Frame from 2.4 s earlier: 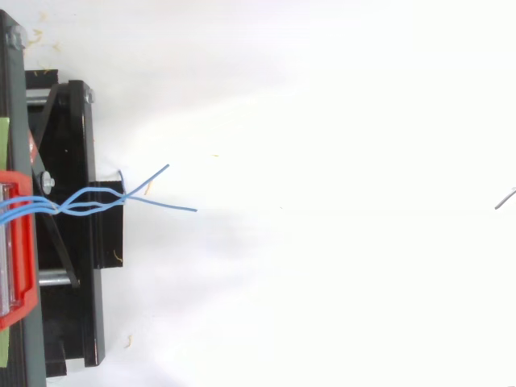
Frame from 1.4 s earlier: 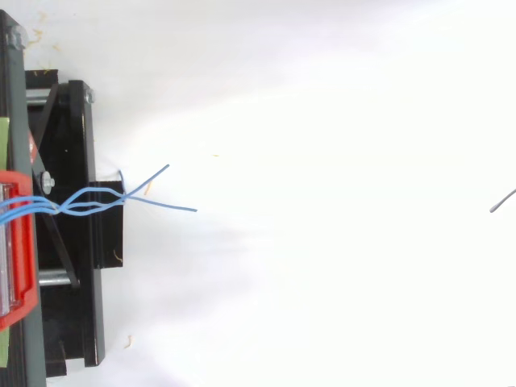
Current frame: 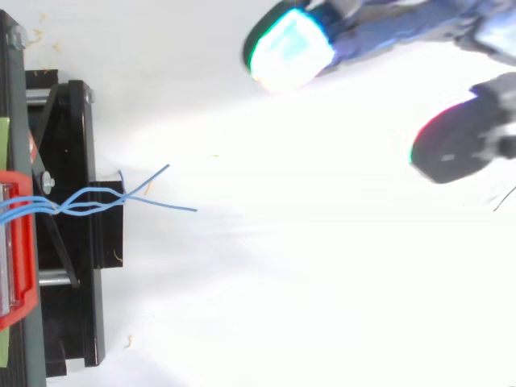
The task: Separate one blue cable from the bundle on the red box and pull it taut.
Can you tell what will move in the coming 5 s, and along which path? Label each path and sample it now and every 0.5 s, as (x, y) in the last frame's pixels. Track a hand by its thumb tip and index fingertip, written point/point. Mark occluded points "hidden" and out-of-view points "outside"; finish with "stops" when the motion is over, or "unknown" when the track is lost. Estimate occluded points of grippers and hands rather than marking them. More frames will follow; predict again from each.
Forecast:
blue cable: (90, 202) (90, 202) (90, 202) (90, 202) (94, 224) (100, 242) (104, 248) (110, 251) (108, 256) (100, 265) (96, 264)
blue cable: (87, 203) (87, 203) (87, 203) (87, 203) (87, 224) (88, 246) (88, 256) (89, 260) (85, 265) (76, 273) (73, 275)
blue cable: (79, 208) (79, 208) (79, 208) (79, 208) (87, 237) (91, 258) (89, 263) (91, 264) (86, 269) (77, 280) (75, 286)
robot hand with glowing fingertips: (413, 153)/(276, 82) (301, 162)/(193, 97) (210, 175)/(119, 114) (144, 205)/(65, 154) (117, 244)/(63, 207) (117, 267)/(82, 238) (112, 280)/(88, 253) (109, 288)/(99, 260) (104, 294)/(102, 270) (95, 300)/(95, 284) (92, 296)/(93, 287)

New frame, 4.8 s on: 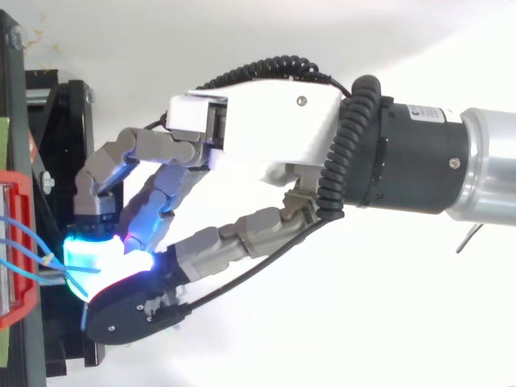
blue cable: (95, 270) (97, 254) (99, 240) (102, 237) (106, 232) (111, 220) (109, 206) (102, 192) (96, 185) (90, 181) (90, 181)
blue cable: (71, 278) (77, 270) (83, 260) (89, 247) (91, 241) (77, 260) (72, 259) (74, 245) (69, 239) (63, 235) (62, 229)
blue cable: (71, 286) (80, 286) (85, 287) (75, 292) (70, 293) (88, 276) (91, 272) (84, 279) stops
robot hand with glowing fingertips: (90, 303)/(91, 292) (93, 286)/(95, 279) (102, 270)/(104, 268) (131, 260)/(129, 261) (160, 249)/(156, 253) (189, 238)/(186, 242) (194, 228)/(189, 234) (183, 217)/(173, 229) (174, 221)/(163, 232) (166, 229)/(153, 239) (166, 229)/(153, 239)

